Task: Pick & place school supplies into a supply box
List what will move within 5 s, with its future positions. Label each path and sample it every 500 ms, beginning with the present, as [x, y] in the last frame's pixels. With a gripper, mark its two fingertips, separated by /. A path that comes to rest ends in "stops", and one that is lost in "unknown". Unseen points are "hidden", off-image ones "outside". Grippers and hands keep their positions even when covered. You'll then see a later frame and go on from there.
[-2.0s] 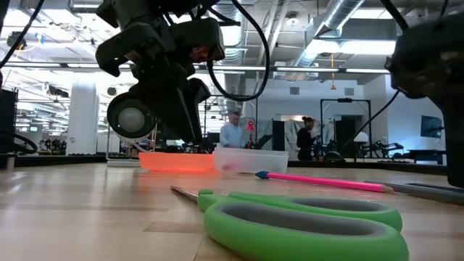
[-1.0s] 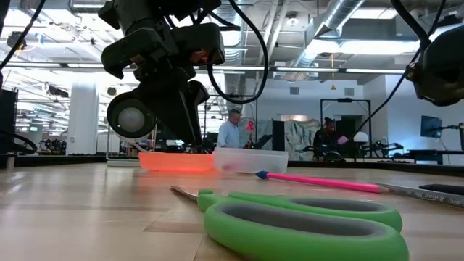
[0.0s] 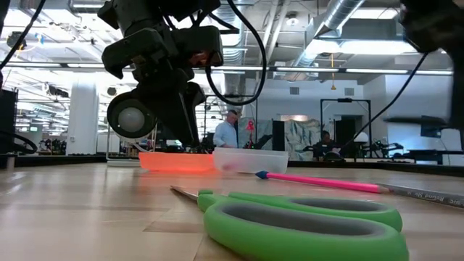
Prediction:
black marker: [435, 123] [358, 93] [284, 91] hidden hidden hidden hidden hidden hidden hidden hidden
grey ballpoint pen: [432, 196] [432, 196] [432, 196] [432, 196] [432, 196] [432, 196] [432, 196] [432, 196] [439, 195] [457, 192] [460, 191]
robot's left gripper: [197, 147]/[190, 145] [192, 147]/[186, 145] [187, 109]/[183, 106] [173, 96]/[170, 95] [169, 97]/[167, 95] [219, 57]/[217, 49] [268, 79]/[264, 75] [296, 140]/[287, 142] [292, 170]/[284, 173] [289, 175]/[282, 179] [305, 164]/[299, 166]
robot's right gripper: [457, 126]/[457, 126] [345, 95]/[345, 95] [274, 92]/[274, 92] [259, 126]/[260, 127] [254, 118]/[266, 126] [310, 74]/[315, 81] [393, 79]/[395, 86] [446, 86]/[448, 97] [456, 95]/[457, 107] [451, 94]/[453, 106] [451, 94]/[453, 106]

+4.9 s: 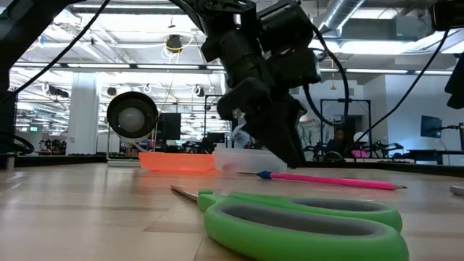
pink pencil with blue eraser: [331, 181] [331, 181] [327, 181] [314, 180] [284, 179] [243, 179] [260, 135] [260, 122] [250, 130] [254, 136] [251, 148]
robot's left gripper: [302, 166]/[296, 169] [295, 164]/[288, 167] [291, 186]/[284, 189] [266, 196]/[266, 196] [243, 189]/[243, 189] [200, 182]/[200, 182] [221, 139]/[221, 139] [245, 127]/[245, 127] [239, 133]/[240, 133] [249, 139]/[249, 139] [238, 143]/[242, 143]
robot's right gripper: [451, 94]/[453, 106] [451, 94]/[453, 106] [455, 92]/[456, 104] [456, 93]/[457, 105] outside/[463, 110] [463, 101]/[462, 111] [460, 104]/[460, 113] [457, 104]/[457, 113] stops

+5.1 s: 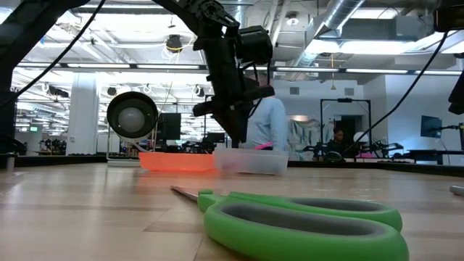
grey ballpoint pen: [460, 191] [460, 191] [460, 191] [460, 191] [460, 191] [460, 191] [460, 191] [460, 191] [453, 194] [420, 187] [397, 174]
robot's left gripper: [238, 143]/[242, 142] [245, 129]/[251, 127] [233, 60]/[232, 56] [162, 81]/[156, 77] [141, 67]/[137, 62] [145, 58]/[142, 52] stops
robot's right gripper: [454, 103]/[454, 112] [454, 103]/[457, 112] [463, 85]/outside [444, 108]/[461, 122] outside outside outside outside outside [421, 187]/[421, 187] [364, 164]/[364, 164]

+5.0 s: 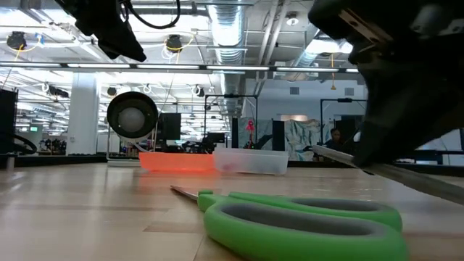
grey ballpoint pen: [397, 174] [330, 127] [276, 102] [258, 113] [256, 118] [262, 127] [266, 132] hidden hidden hidden hidden
robot's left gripper: [146, 59]/[143, 53] [146, 59]/[143, 54] [147, 59]/[145, 54] [147, 59]/[145, 54] [147, 59]/[145, 54] [148, 59]/[145, 54] [148, 60]/[146, 55] [148, 59]/[146, 54] [168, 48]/[163, 40] [225, 47]/[222, 33] [279, 95]/[277, 80]
robot's right gripper: [364, 164]/[364, 164] [303, 122]/[303, 122] [267, 97]/[267, 97] [253, 111]/[253, 111] [251, 113]/[251, 113] [260, 125]/[260, 125] [261, 128]/[263, 129] [258, 126]/[264, 129] [256, 101]/[261, 104] [337, 68]/[336, 71] [388, 43]/[384, 46]

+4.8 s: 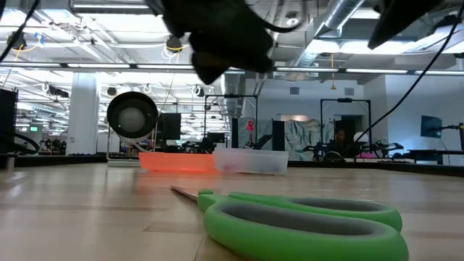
green-handled scissors: [290, 221] [290, 221] [290, 221] [287, 222] [248, 212] [185, 197] [134, 191] [128, 186] [159, 181] [193, 169] [222, 149]
robot's left gripper: [269, 64]/[269, 48] [291, 128]/[282, 113] [275, 148]/[263, 145] [285, 145]/[266, 143] [291, 207]/[274, 220] [175, 217]/[152, 227] [163, 216]/[149, 223] [180, 204]/[178, 208] [194, 198]/[194, 202] [240, 164]/[243, 165] [266, 133]/[270, 132]
robot's right gripper: [372, 48]/[369, 51] [416, 39]/[410, 42] [462, 56]/[455, 60] outside outside outside/[463, 66] [462, 61]/[456, 64] stops

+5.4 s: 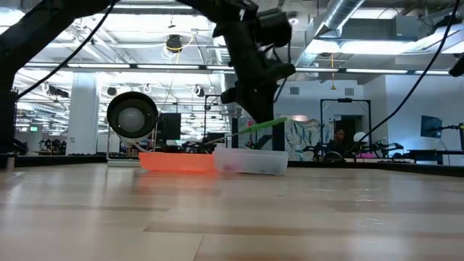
green-handled scissors: [248, 130] [259, 130] [259, 138] [257, 145] [256, 147] hidden hidden hidden hidden hidden hidden
clear supply box with orange lid: [214, 161] [214, 161] [211, 161] [210, 161] [210, 161] [210, 161] [210, 161] [210, 161] [211, 161] [219, 160] [225, 161]
robot's left gripper: [265, 126]/[269, 125] [266, 124]/[271, 123] [261, 131]/[265, 130] [260, 143]/[266, 142] [257, 143]/[266, 143] [264, 124]/[274, 122] [226, 108]/[231, 109] [199, 144]/[202, 146] [196, 162]/[199, 166] [203, 169]/[204, 171] [207, 172]/[207, 175]
robot's right gripper: [457, 72]/[453, 74] [459, 72]/[455, 75] [458, 72]/[454, 75] [459, 72]/[456, 75] [460, 72]/[456, 75] [460, 71]/[457, 75] [458, 70]/[455, 74] outside/[462, 71] [461, 68]/[458, 72] [453, 71]/[450, 75] [451, 73]/[448, 75]

